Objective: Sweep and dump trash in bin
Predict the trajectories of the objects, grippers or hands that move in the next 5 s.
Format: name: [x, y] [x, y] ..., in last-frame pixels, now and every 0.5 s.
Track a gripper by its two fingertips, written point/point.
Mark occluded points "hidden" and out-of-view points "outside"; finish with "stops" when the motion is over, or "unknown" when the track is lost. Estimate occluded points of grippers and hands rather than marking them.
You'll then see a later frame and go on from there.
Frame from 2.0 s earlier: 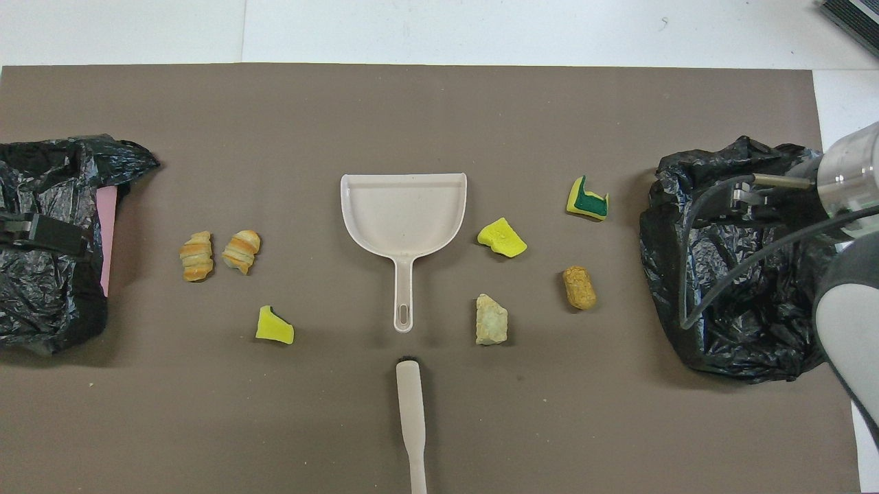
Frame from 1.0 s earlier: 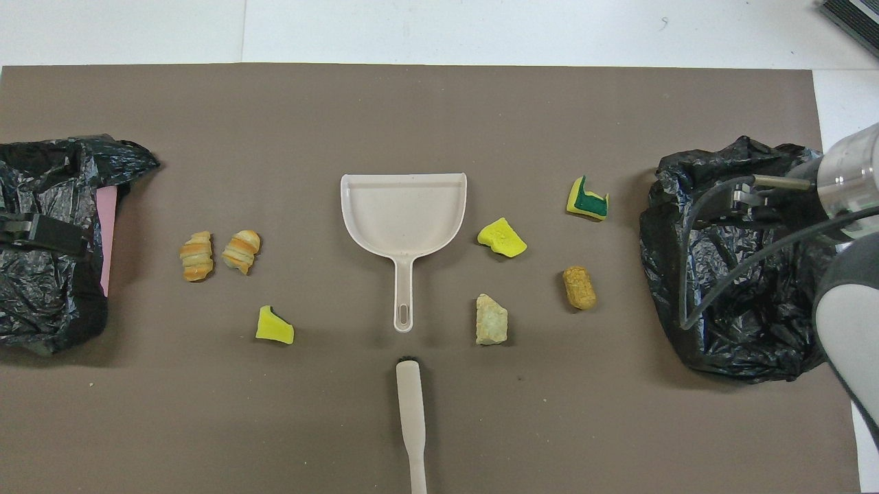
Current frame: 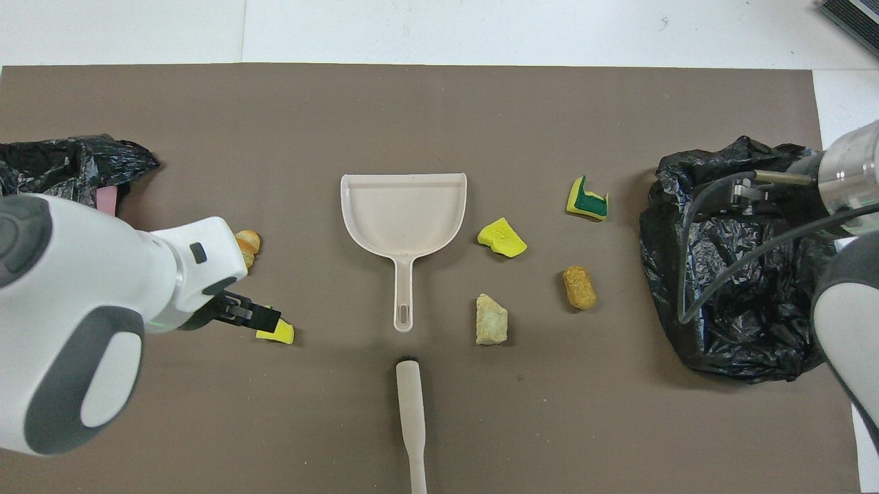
beige dustpan: [404, 231] [404, 231] [404, 231] [404, 231] [404, 231] [404, 231] [403, 231] [403, 230] [406, 218] [408, 234] [424, 261]
beige hand brush: [413, 439] [413, 439] [413, 439] [413, 439] [413, 439] [413, 439] hidden hidden hidden [208, 323] [147, 305]
robot's left gripper: [271, 320]/[213, 302] [358, 381]/[305, 365] [435, 449]/[381, 438] [445, 483]/[392, 473] [430, 480]/[402, 476] [423, 479]/[407, 478] [391, 460]/[376, 460] [340, 428]/[324, 428] [273, 393]/[257, 394] [206, 343]/[189, 346] [157, 332]/[141, 334]
robot's right gripper: [773, 223]/[697, 210] [690, 203]/[622, 193] [542, 216]/[482, 212] [464, 254]/[408, 251] [434, 268]/[385, 268] [421, 277]/[383, 278] [409, 283]/[392, 283] [419, 276]/[402, 277] [450, 256]/[435, 265] [473, 254]/[466, 269] [478, 268]/[473, 284]

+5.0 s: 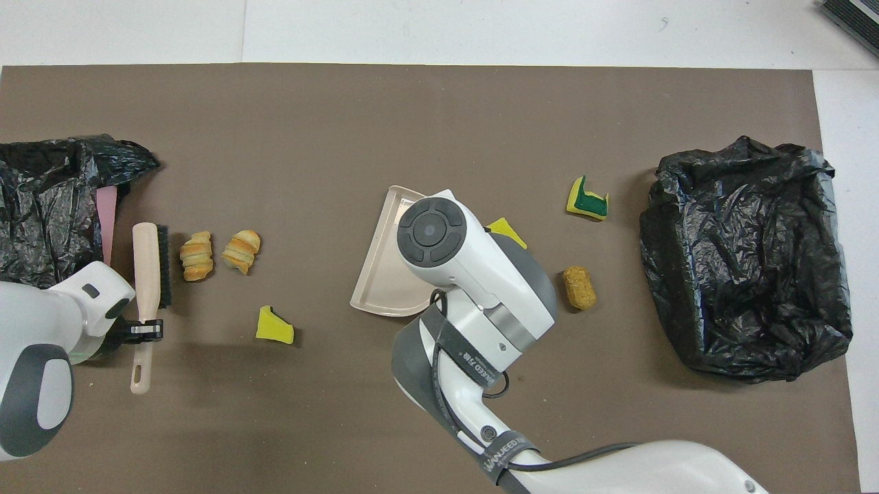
beige dustpan: [424, 261] [422, 266] [411, 281] [410, 282] [408, 284] [405, 285] [405, 285] [405, 285] [405, 285] [405, 280] [440, 245]
beige hand brush: [147, 305] [154, 305] [268, 290] [316, 307] [277, 314] [226, 340] [229, 373] [316, 356] [358, 348] [316, 333] [326, 350]
small striped croissant: [198, 257] [198, 257] [300, 247] [376, 271] [385, 281] [383, 283] [383, 284] [383, 284] [385, 283] [386, 279] [420, 243]
small striped croissant: [242, 251] [242, 251] [330, 236] hidden hidden hidden hidden hidden hidden [398, 244] [433, 207]
yellow sponge piece: [273, 327] [273, 327] [273, 327] hidden [273, 327] [273, 327] [273, 327] [336, 308] [384, 309] [377, 306] [410, 273]
robot's left gripper: [156, 332]/[140, 334] [210, 325]/[195, 326] [293, 320]/[280, 317] [340, 341]/[327, 336] [280, 342]/[265, 341] [225, 383]/[209, 387] [259, 400]/[244, 404] [340, 377]/[326, 381] [371, 372]/[357, 374] [328, 358]/[314, 360] [341, 377]/[326, 379]
robot's right gripper: [478, 268]/[473, 284] [474, 273]/[472, 290] [470, 276]/[468, 293] [470, 276]/[468, 293] [466, 271]/[466, 288] [463, 266]/[465, 283] [463, 267]/[465, 283] [463, 267]/[465, 283] [463, 266]/[465, 283] [463, 261]/[465, 278] [511, 226]/[513, 244]

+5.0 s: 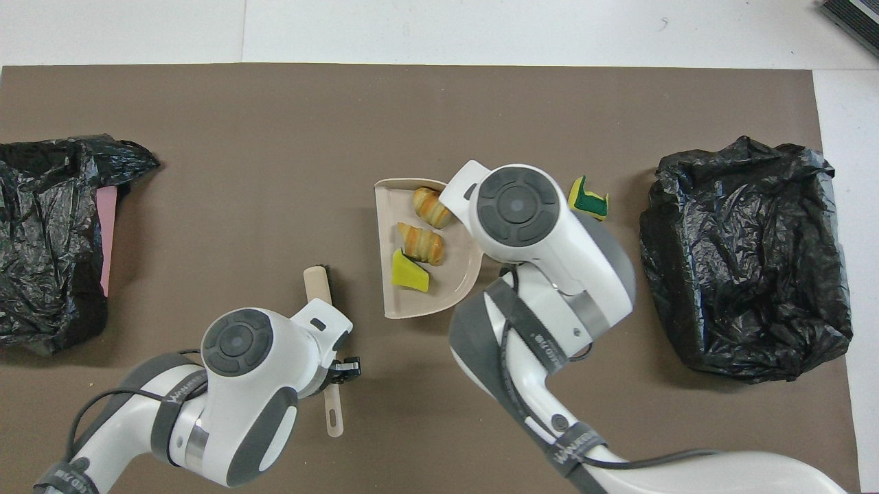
beige dustpan: [439, 246] [537, 225] [675, 214] [763, 235] [806, 249] [809, 242] [813, 233] [803, 207] [674, 154] [532, 144] [456, 175]
beige hand brush: [325, 350] [349, 380] [360, 406] [363, 405] [373, 408] stops
small striped croissant: [419, 243] [518, 224] [655, 213] [742, 231] [774, 248] [738, 261] [728, 263] [728, 263] hidden [728, 263] [728, 263]
small striped croissant: [433, 207] [533, 183] [671, 171] [757, 189] [772, 210] [742, 225] [735, 229] [738, 231] hidden [738, 231] [738, 231]
yellow sponge piece: [409, 273] [508, 257] [647, 249] [739, 268] [765, 284] [738, 293] [730, 301] [733, 316] hidden [733, 316] [733, 316]
robot's left gripper: [340, 376]/[326, 378] [368, 432]/[353, 434] [373, 435]/[358, 438] [380, 427]/[349, 432] [366, 361]/[314, 371] [301, 298]/[248, 305] [198, 255]/[140, 259] [131, 233]/[60, 236] [106, 234]/[29, 237] [103, 238]/[27, 237] [100, 239]/[24, 236]
robot's right gripper: [509, 226]/[511, 244] [649, 197]/[650, 218] [797, 192]/[798, 213] outside outside outside outside outside [763, 166]/[752, 188] [570, 194]/[552, 204] [460, 224]/[441, 225]

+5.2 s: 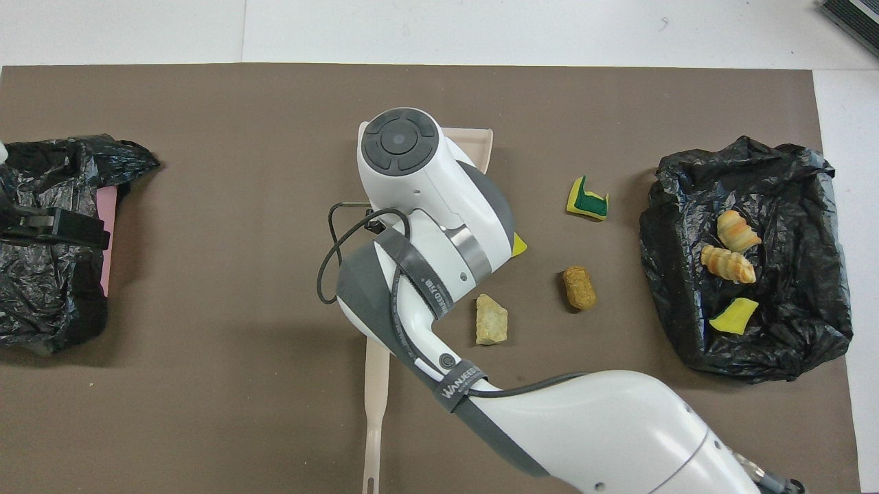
beige dustpan: [424, 188] [386, 200] [371, 208] [372, 214] [372, 214] [372, 214] [372, 214] [373, 214] [375, 207] [371, 205] [360, 196]
robot's left gripper: [100, 239]/[24, 236] [104, 239]/[28, 236] [115, 245]/[42, 240] [156, 238]/[90, 231] [224, 236]/[164, 225] [317, 245]/[263, 232] [380, 256]/[328, 248] [384, 272]/[349, 268] [374, 263]/[357, 262] [368, 261]/[351, 259] [354, 252]/[338, 249]
robot's right gripper: [422, 237]/[405, 236] [377, 254]/[360, 253] [376, 257]/[357, 256] [392, 258]/[345, 256] [410, 344]/[349, 345] [417, 418]/[359, 420] [406, 441]/[352, 441] [398, 452]/[349, 450] [392, 459]/[347, 456] [383, 462]/[361, 460] [378, 463]/[363, 462]

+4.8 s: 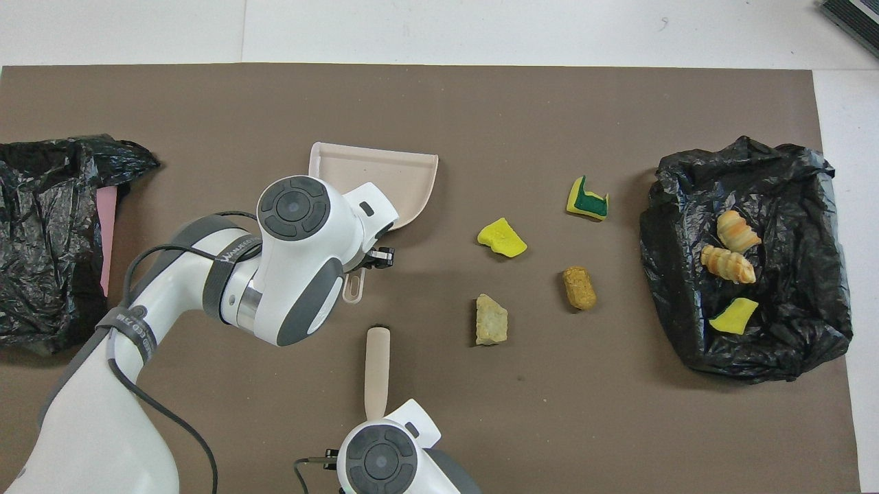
beige dustpan: [369, 204] [350, 186] [332, 172] [326, 189] [340, 231] [352, 259] [362, 276] [384, 296] [389, 302] stops
beige hand brush: [375, 409] [381, 409] [456, 400] [571, 370] [635, 328] [646, 301] [624, 288] [555, 298] [484, 326] [445, 334] [467, 329]
yellow sponge piece: [503, 237] [503, 237] [503, 237] [503, 237] [503, 237] [503, 237] [501, 238] [496, 239] [445, 249] [412, 261] [418, 262]
green and yellow sponge piece: [586, 200] [586, 200] [586, 200] [586, 200] [586, 200] [586, 200] [574, 202] [515, 210] [471, 228] stops
brown nugget: [580, 287] [580, 287] [580, 287] [580, 287] [580, 287] [580, 287] [580, 287] hidden hidden [527, 307] hidden
pale bread chunk: [490, 320] [490, 320] [490, 320] [490, 320] [490, 320] [490, 320] [490, 320] [490, 320] [466, 332] hidden [448, 325]
robot's left gripper: [365, 259]/[349, 257] [321, 237]/[304, 233] [283, 231]/[267, 222] [257, 235]/[247, 221] [262, 258]/[260, 241] [285, 294]/[284, 277] [311, 316]/[309, 299] [316, 326]/[313, 308] stops
robot's right gripper: [379, 462]/[364, 460] [391, 464]/[376, 463] [500, 448]/[484, 445] [600, 409]/[584, 405] [647, 364]/[631, 362] [643, 321]/[628, 321] [595, 323]/[581, 324] [530, 354]/[515, 356] [477, 385]/[463, 387] [463, 388]/[447, 390] [530, 373]/[515, 375]

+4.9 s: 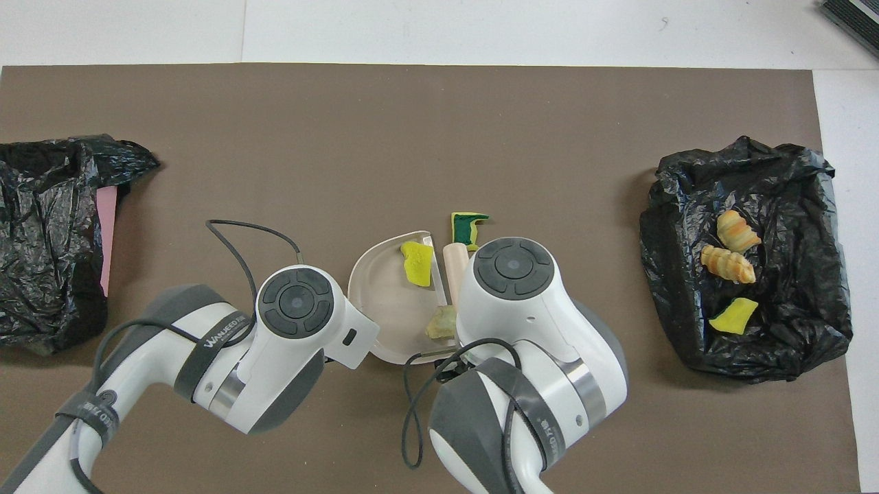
beige dustpan: [391, 302] [391, 302] [393, 302] [393, 302] [393, 302] [392, 302] [391, 301] [387, 296] [373, 286] [332, 258] [282, 226]
beige hand brush: [464, 329] [483, 329] [534, 348] [423, 343] [443, 324] [506, 267] [527, 246] hidden hidden hidden [424, 380]
yellow sponge piece: [418, 262] [418, 262] [418, 262] [396, 256] [397, 256] [396, 257] [393, 256] [381, 264] [365, 258] [327, 229] [282, 196]
green and yellow sponge piece: [467, 231] [467, 231] [467, 231] [467, 231] [467, 231] [467, 231] [467, 231] [421, 268] [402, 274] [365, 250] [319, 220]
brown nugget: hidden hidden [510, 314] [397, 288] [395, 289] [394, 290] [394, 290] [377, 293] [359, 285] [318, 257] [269, 226]
pale bread chunk: [448, 324] [449, 332] [449, 327] [396, 331] [400, 333] [400, 333] [400, 332] [396, 329] [383, 320] [339, 295] [287, 268]
robot's left gripper: [321, 328]/[318, 311] [321, 329]/[318, 312] [323, 330]/[319, 313] [323, 331]/[319, 315] [322, 331]/[318, 315] [321, 332]/[317, 316] [321, 334]/[315, 318] [321, 331]/[316, 315] [295, 314]/[290, 298] [243, 278]/[239, 261] [166, 248]/[164, 229]
robot's right gripper: [517, 376]/[501, 378] [571, 364]/[556, 363] [525, 396]/[511, 395] [430, 395]/[415, 395] [477, 356]/[462, 357] [545, 289]/[531, 293] [520, 302]/[506, 307] [480, 360]/[467, 366] [496, 369]/[482, 374] [472, 394]/[457, 396] [427, 452]/[412, 452]

